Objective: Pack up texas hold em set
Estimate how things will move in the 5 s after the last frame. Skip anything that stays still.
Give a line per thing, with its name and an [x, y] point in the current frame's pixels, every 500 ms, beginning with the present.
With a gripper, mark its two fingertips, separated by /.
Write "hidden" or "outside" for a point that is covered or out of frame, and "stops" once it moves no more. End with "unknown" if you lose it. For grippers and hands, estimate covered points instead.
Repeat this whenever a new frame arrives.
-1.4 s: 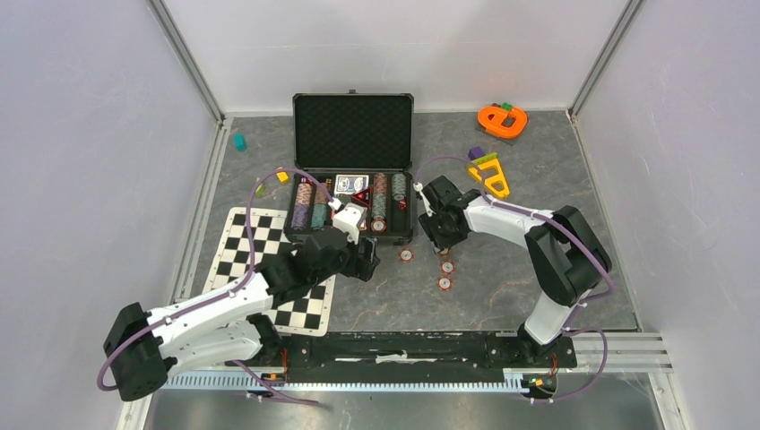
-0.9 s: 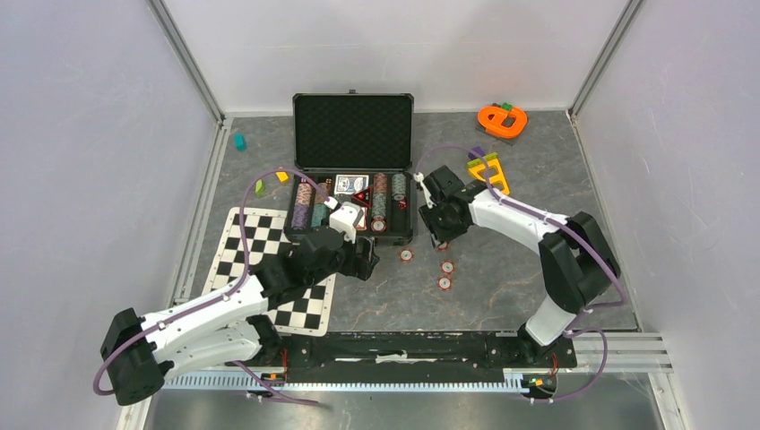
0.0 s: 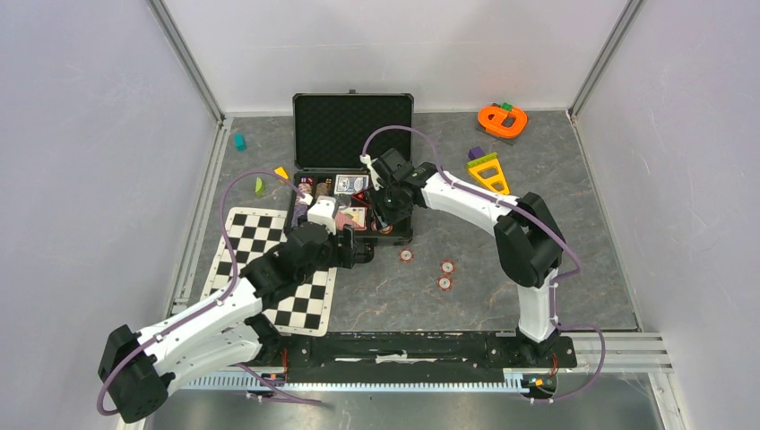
robot's left gripper: [328, 238]/[356, 244] [330, 240]/[358, 246] [357, 237]/[377, 243] [392, 224]/[392, 224] [392, 222]/[392, 222] [381, 220]/[381, 220] [386, 230]/[389, 231] [360, 233]/[382, 242] [359, 239]/[381, 251] stops
robot's right gripper: [379, 227]/[389, 222] [367, 223]/[388, 214] [425, 228]/[443, 222] [465, 251]/[483, 248] [464, 259]/[482, 256] [461, 260]/[479, 256] [451, 269]/[471, 261] [437, 273]/[456, 264] [437, 272]/[453, 263] [441, 267]/[452, 262] [439, 261]/[449, 256]

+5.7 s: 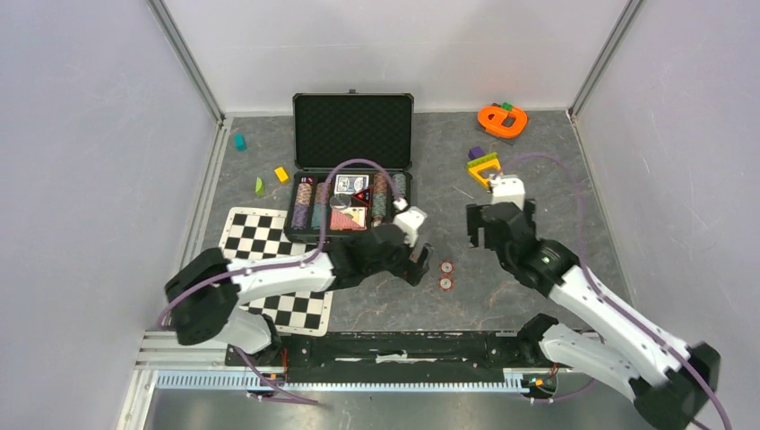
red and white poker chip: [447, 267] hidden hidden [447, 270] [447, 270] [446, 270] [443, 268] [440, 262] [473, 285] [521, 318] [528, 323]
robot's left gripper: [401, 248]/[427, 267] [432, 256]/[455, 277] [437, 257]/[456, 274] [439, 262]/[456, 276] [441, 264]/[451, 272] [437, 260]/[455, 275] [440, 262]/[451, 270] [440, 261]/[450, 268] [432, 241]/[440, 246] [429, 239]/[455, 259] [433, 268]/[456, 293]
robot's right gripper: [475, 226]/[512, 223] [520, 218]/[557, 228] [523, 218]/[559, 229] [521, 218]/[557, 229] [521, 218]/[557, 229] [519, 218]/[555, 228] [518, 217]/[555, 228] [518, 217]/[555, 228] [518, 217]/[554, 228] [513, 221]/[551, 230] [536, 211]/[575, 223]

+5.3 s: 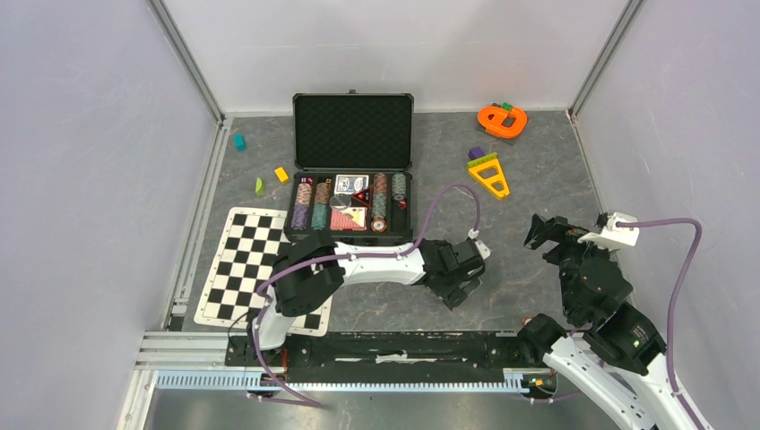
red and white poker chip: hidden hidden hidden [440, 285] [435, 282] [443, 293] [447, 298] stops
robot's left gripper: [431, 276]/[453, 300] [439, 276]/[454, 291] [442, 279]/[452, 288] [439, 278]/[448, 288] [426, 264]/[435, 274] [406, 228]/[408, 229] [431, 275]/[452, 304] [440, 287]/[457, 311] [442, 294]/[451, 306] [438, 289]/[452, 308] [444, 297]/[451, 308]

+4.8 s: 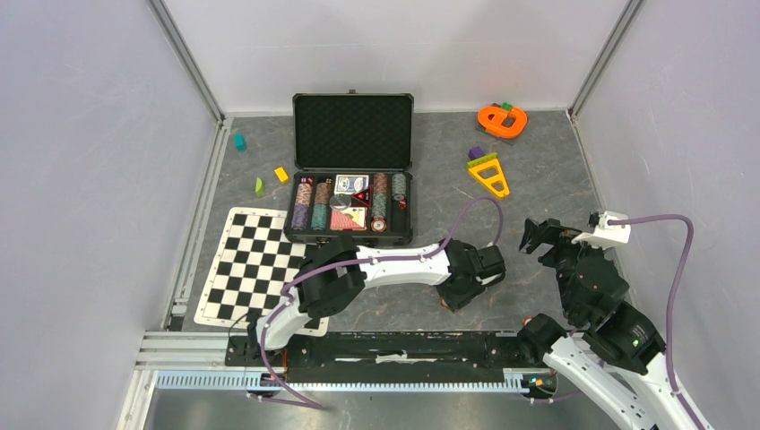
red and white poker chip: [447, 299] [447, 299] [452, 305] [476, 334] [476, 334] hidden hidden [472, 304] [473, 304] hidden hidden
robot's left gripper: [442, 295]/[452, 308] [443, 296]/[451, 307] [430, 270]/[437, 278] [428, 258]/[451, 285] [459, 298]/[474, 331] [464, 304]/[477, 337] [437, 272]/[460, 296] [440, 275]/[463, 299] [465, 282]/[488, 308] [457, 290]/[469, 304] [446, 278]/[467, 302]

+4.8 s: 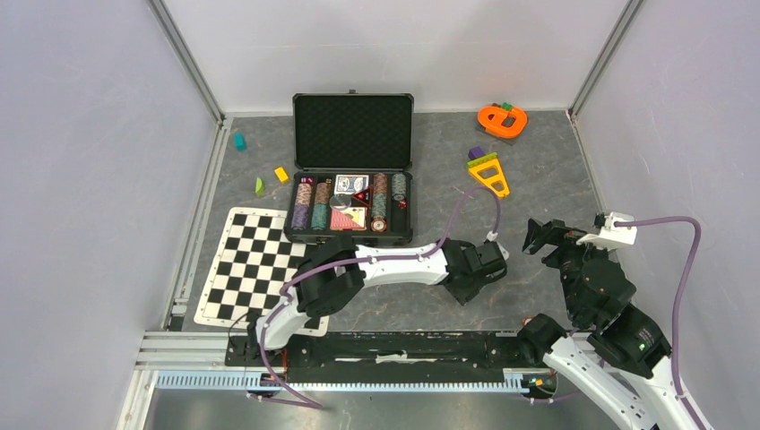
red and white poker chip: hidden hidden hidden [464, 290] [462, 291] [422, 290] [419, 290] [419, 291] [419, 291] [416, 283] [402, 256]
robot's left gripper: [450, 284]/[463, 298] [457, 280]/[475, 302] [455, 282]/[471, 301] [463, 283]/[474, 297] [462, 285]/[470, 296] [421, 283]/[430, 294] [411, 280]/[425, 298] [415, 286]/[426, 300] [416, 287]/[425, 298] [413, 280]/[422, 291] [403, 240]/[414, 249]

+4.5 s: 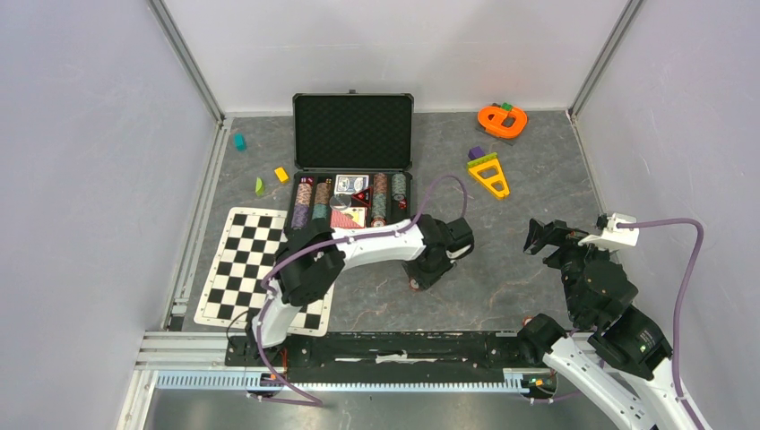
red and white poker chip: [416, 283] [401, 253] [385, 224] [379, 219] [378, 223] [378, 225] hidden hidden hidden hidden [378, 225]
robot's left gripper: [412, 277]/[421, 288] [401, 234]/[412, 243] [378, 209]/[390, 216] [373, 217]/[384, 224] [373, 220]/[385, 227] [370, 217]/[392, 229] [382, 244]/[410, 259] [395, 245]/[422, 248] [392, 253]/[414, 253] [396, 252]/[411, 253] [406, 267]/[419, 269]

